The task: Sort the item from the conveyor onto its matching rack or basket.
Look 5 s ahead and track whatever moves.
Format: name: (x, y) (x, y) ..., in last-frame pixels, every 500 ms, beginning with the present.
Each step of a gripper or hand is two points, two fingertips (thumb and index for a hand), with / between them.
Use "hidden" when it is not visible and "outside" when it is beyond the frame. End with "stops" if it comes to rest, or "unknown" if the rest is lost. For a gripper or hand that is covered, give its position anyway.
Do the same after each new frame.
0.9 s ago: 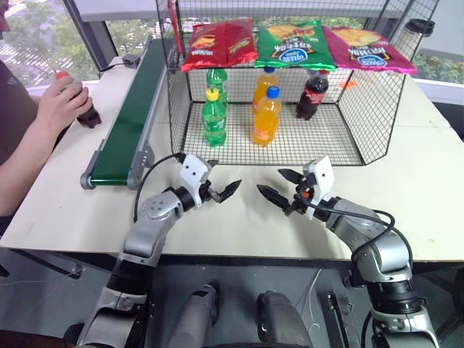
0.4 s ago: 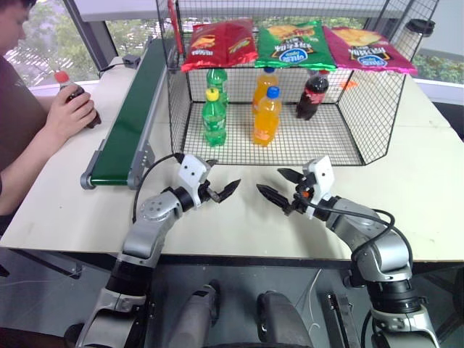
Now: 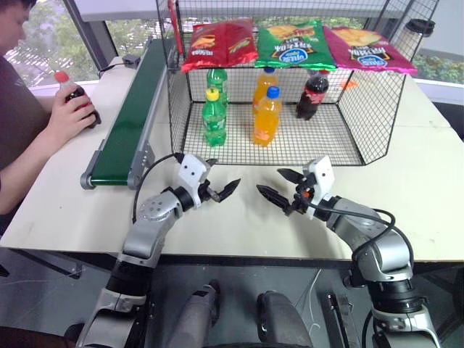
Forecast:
cola bottle with red cap: (79, 102) (68, 79) (131, 47) (142, 52) (133, 67) (125, 87) (113, 113) (92, 126) (73, 125) (173, 130) (232, 157)
left gripper: (218, 159)/(241, 178) (218, 159)/(241, 178) (191, 138)/(219, 155) (178, 136)/(210, 152) (125, 133)/(163, 141) (81, 153)/(123, 152) (92, 155)/(129, 154) (91, 149)/(123, 148) (87, 133)/(117, 131) (175, 146)/(203, 156) (231, 170)/(252, 185)
right gripper: (277, 170)/(256, 185) (277, 170)/(257, 185) (276, 147)/(253, 165) (267, 143)/(244, 166) (254, 144)/(236, 170) (252, 144)/(233, 171) (254, 145)/(235, 170) (255, 147)/(236, 173) (256, 149)/(237, 175) (269, 138)/(248, 160) (271, 141)/(250, 164)
hand on the left: (66, 88)/(78, 86) (55, 60)/(66, 55) (121, 32)/(134, 28) (61, 70)/(60, 55) outside outside outside outside outside outside outside
hand on the right: outside outside outside (88, 97)/(83, 106) (76, 107)/(83, 106) (88, 95)/(85, 104) stops

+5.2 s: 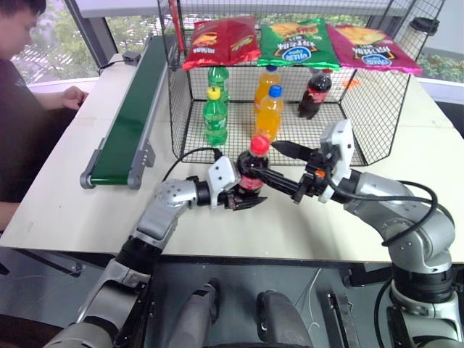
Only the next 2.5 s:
cola bottle with red cap: (252, 170) (258, 176) (262, 174) (297, 136) (314, 124) (324, 119)
left gripper: (250, 181)/(268, 197) (256, 185)/(274, 202) (262, 180)/(279, 196) (240, 177)/(252, 207) (239, 168)/(256, 195) (239, 160)/(259, 186)
right gripper: (270, 144)/(250, 168) (268, 141)/(252, 159) (270, 142)/(257, 154) (303, 104)/(294, 115) (319, 97)/(309, 104) (328, 95)/(315, 101)

